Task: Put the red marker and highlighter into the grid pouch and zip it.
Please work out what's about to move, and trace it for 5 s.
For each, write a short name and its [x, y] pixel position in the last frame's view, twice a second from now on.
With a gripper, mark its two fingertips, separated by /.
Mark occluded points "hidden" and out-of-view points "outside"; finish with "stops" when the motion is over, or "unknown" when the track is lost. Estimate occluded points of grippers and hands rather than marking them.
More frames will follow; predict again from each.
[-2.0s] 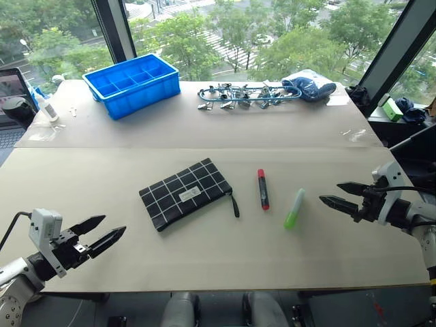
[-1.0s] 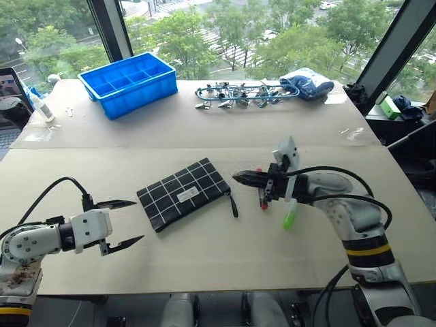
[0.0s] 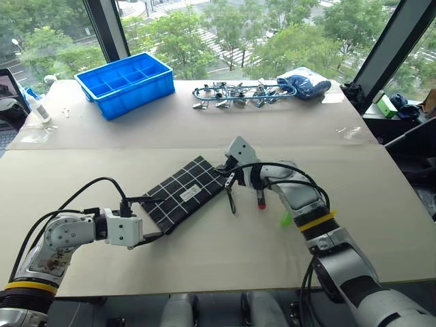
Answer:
black grid pouch: [184, 194] [184, 194] [184, 194] [184, 194] [185, 194] [187, 193] [188, 190] [190, 187] [194, 183] [195, 178] [200, 177]
left gripper: [164, 200]/[165, 234] [164, 200]/[164, 234] [164, 201]/[165, 234] [166, 201]/[167, 234] [174, 202]/[176, 235] [180, 202]/[182, 231] [186, 208]/[187, 221] [187, 208]/[187, 213] [189, 200]/[189, 203] [188, 190]/[189, 193] [192, 186]/[193, 189]
right gripper: [214, 170]/[218, 168] [225, 181]/[229, 178] [227, 169]/[231, 166] [219, 183]/[222, 181] [220, 184]/[223, 181] [221, 184]/[225, 181] [223, 184]/[227, 181] [224, 184]/[231, 177] [238, 152]/[252, 145] [233, 173]/[248, 164] [233, 177]/[243, 170]

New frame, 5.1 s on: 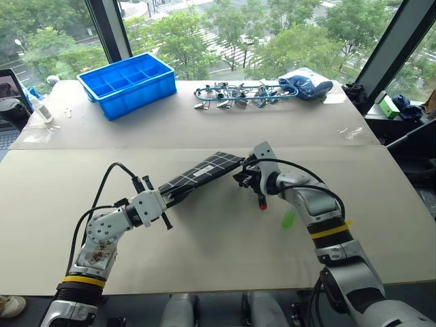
black grid pouch: [202, 176] [204, 176] [207, 176] stops
green highlighter: [294, 209] [294, 209] hidden hidden hidden [295, 210] [300, 212] [302, 214] [299, 213] [293, 197] [298, 166]
right gripper: [233, 176]/[242, 171] [224, 175]/[228, 173] [204, 192]/[207, 189] [190, 199]/[195, 193] [246, 192]/[257, 186] [292, 190]/[308, 183] [294, 201]/[312, 196] [296, 209]/[316, 204] [289, 217]/[308, 212] [292, 210]/[302, 206] [299, 177]/[307, 172]

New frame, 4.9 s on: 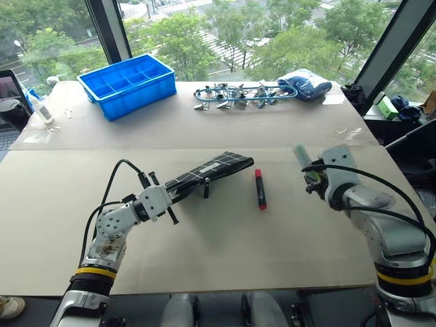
black grid pouch: [209, 174] [209, 174] [211, 174] [209, 174] [208, 173] [208, 174] [204, 172] [206, 170] [208, 173] [206, 165] [215, 175]
green highlighter: [306, 164] [267, 173] [260, 170] [257, 171] [260, 166] [262, 167] [247, 172] [250, 161] [234, 175] [210, 173] hidden
right gripper: [305, 177]/[314, 173] [275, 178]/[278, 166] [268, 175]/[270, 163] [265, 175]/[266, 163] [268, 171]/[270, 160] [270, 173]/[273, 163] [255, 177]/[258, 167] [259, 169]/[262, 160] [239, 177]/[240, 166] [221, 173]/[223, 161] [233, 183]/[239, 168]

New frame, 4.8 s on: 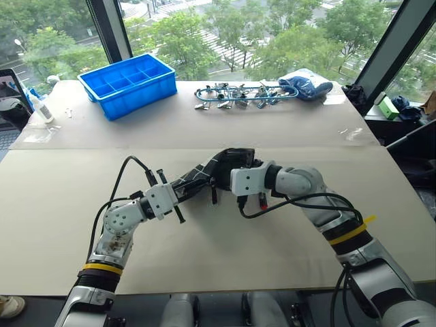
black grid pouch: [214, 175] [217, 174] [219, 174] [220, 174] [220, 174] [221, 175] [221, 176] [224, 176] [223, 180] [225, 177] [225, 176]
red marker: [262, 189] [262, 189] [262, 189] [266, 189] [284, 170] [273, 171] [258, 174] [245, 179] hidden hidden hidden
right gripper: [224, 176]/[227, 162] [247, 194]/[258, 176] [254, 195]/[267, 176] [259, 191]/[268, 180] [279, 173]/[286, 167] [272, 175]/[275, 166] [259, 177]/[261, 168] [243, 182]/[244, 173] [227, 187]/[228, 177] [260, 191]/[264, 173] [229, 205]/[239, 195]

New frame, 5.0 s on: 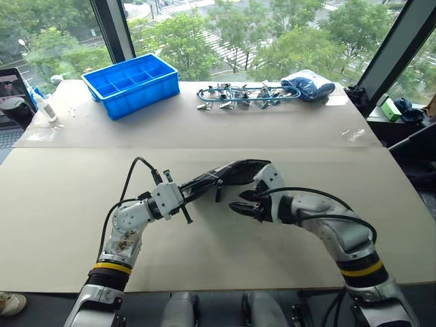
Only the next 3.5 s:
black grid pouch: [225, 176] [226, 178] [226, 178] [227, 178] [229, 178] [231, 178] [233, 178] [235, 181]
left gripper: [212, 178]/[213, 182] [212, 178]/[213, 182] [212, 178]/[213, 182] [212, 178]/[214, 182] [215, 179]/[216, 183] [216, 180]/[218, 183] [219, 183]/[220, 186] [221, 186]/[222, 189]
right gripper: [229, 205]/[239, 195] [211, 203]/[221, 192] [209, 202]/[215, 194] [211, 199]/[215, 195] [237, 197]/[240, 194] [267, 192]/[270, 188] [296, 185]/[299, 182] [289, 193]/[298, 185]

